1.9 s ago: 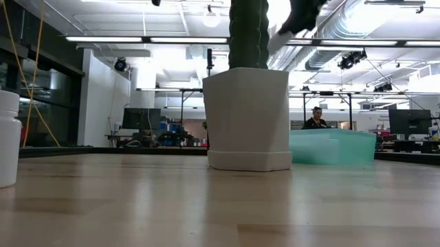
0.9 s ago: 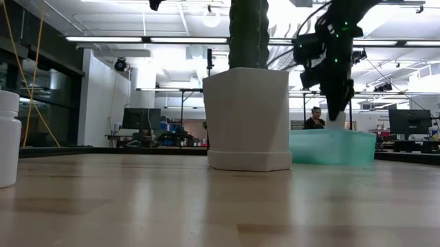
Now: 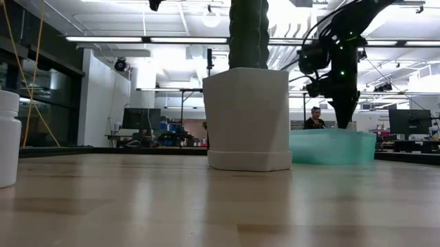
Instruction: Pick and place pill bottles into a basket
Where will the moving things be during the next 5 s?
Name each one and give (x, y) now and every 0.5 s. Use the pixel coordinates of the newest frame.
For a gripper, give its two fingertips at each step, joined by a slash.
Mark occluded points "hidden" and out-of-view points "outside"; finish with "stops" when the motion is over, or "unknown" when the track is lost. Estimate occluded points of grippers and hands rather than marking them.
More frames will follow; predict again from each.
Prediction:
robot's left gripper: outside outside outside outside outside outside (199, 20)/(203, 8) (217, 66)/(219, 59) (226, 96)/(225, 90) (226, 96)/(225, 90) (226, 109)/(225, 104)
robot's right gripper: (341, 130)/(343, 129) (353, 135)/(355, 135) (353, 141)/(357, 140) (337, 116)/(344, 119) (307, 2)/(307, 14) (315, 15)/(312, 28) (323, 11)/(320, 19) (322, 11)/(320, 21) (330, 20)/(325, 29) (330, 40)/(329, 41) (327, 50)/(327, 51)

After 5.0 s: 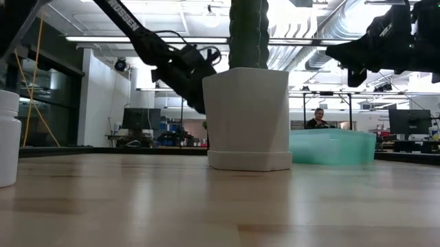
white pill bottle: hidden hidden hidden hidden hidden hidden hidden (228, 49) (231, 17) hidden hidden
robot's left gripper: (226, 109)/(225, 104) (228, 121)/(228, 117) (230, 125)/(230, 122) (233, 129)/(232, 126) (232, 131)/(232, 129) (233, 129)/(235, 127) (232, 105)/(235, 100) (227, 44)/(229, 36) (232, 11)/outside outside outside
robot's right gripper: (327, 50)/(327, 51) (327, 50)/(327, 51) (326, 51)/(326, 51) (325, 52)/(325, 53) (325, 52)/(325, 53) (325, 52)/(325, 53) (325, 52)/(325, 53) (327, 36)/(326, 40) outside outside outside

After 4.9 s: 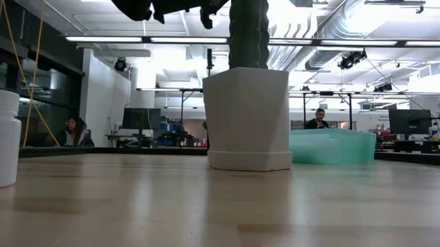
robot's right gripper: outside outside outside outside outside outside outside outside outside outside (277, 17)/(277, 19)

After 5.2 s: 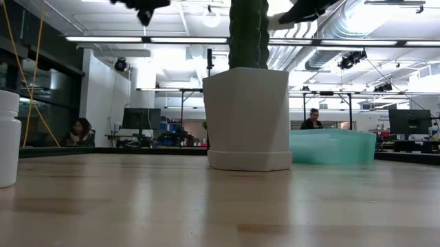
white pill bottle: (278, 22) (302, 25) (313, 28) (321, 53) (328, 86) (333, 119) hidden hidden hidden hidden hidden
robot's left gripper: outside (142, 24)/(142, 22) (123, 26)/(123, 25) (118, 28)/(118, 27) (118, 34)/(118, 32) (118, 40)/(117, 37) (118, 41)/(117, 37) (118, 43)/(117, 40) (117, 45)/(117, 43) stops
robot's right gripper: (280, 22)/(280, 24) (300, 25)/(301, 28) (310, 22)/(312, 27) (325, 51)/(327, 54) (322, 85)/(325, 88) (333, 113)/(336, 116) (344, 128)/(346, 130) (351, 136)/(352, 138) (352, 135)/(354, 137) (317, 83)/(318, 86) outside

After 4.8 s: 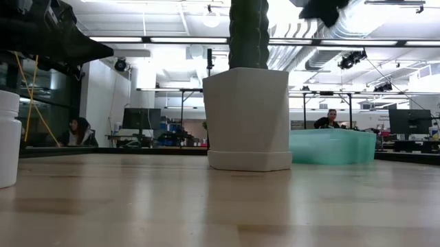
robot's left gripper: (117, 46)/(117, 44) (117, 48)/(116, 42) (117, 46)/(116, 41) outside outside outside outside (68, 38)/(42, 16) (62, 34)/outside (50, 96)/outside (43, 125)/outside
robot's right gripper: (298, 20)/(298, 25) (314, 16)/(313, 18) (337, 31)/(337, 31) (334, 30)/(333, 30) (330, 35)/(330, 35) (330, 40)/(330, 40) (329, 44)/(329, 44) (329, 47)/(329, 47) (329, 52)/(329, 52) (329, 54)/(329, 54) (328, 56)/(328, 56)

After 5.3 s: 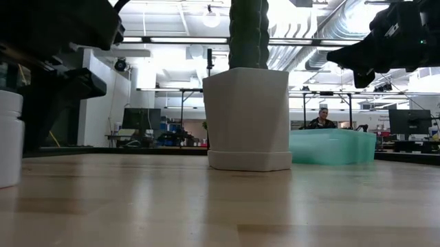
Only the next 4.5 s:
white pill bottle: (5, 139) (10, 137) (96, 73) (198, 8) (241, 1) (269, 0) (283, 0) hidden hidden hidden
robot's left gripper: (40, 134)/outside (42, 132)/outside (55, 82)/(16, 59) outside outside outside outside outside outside outside
robot's right gripper: (328, 56)/(328, 56) (328, 56)/(328, 57) (329, 47)/(328, 48) (334, 31)/(330, 43) (343, 13)/(332, 45) outside/(339, 34) outside/(326, 8) outside outside outside

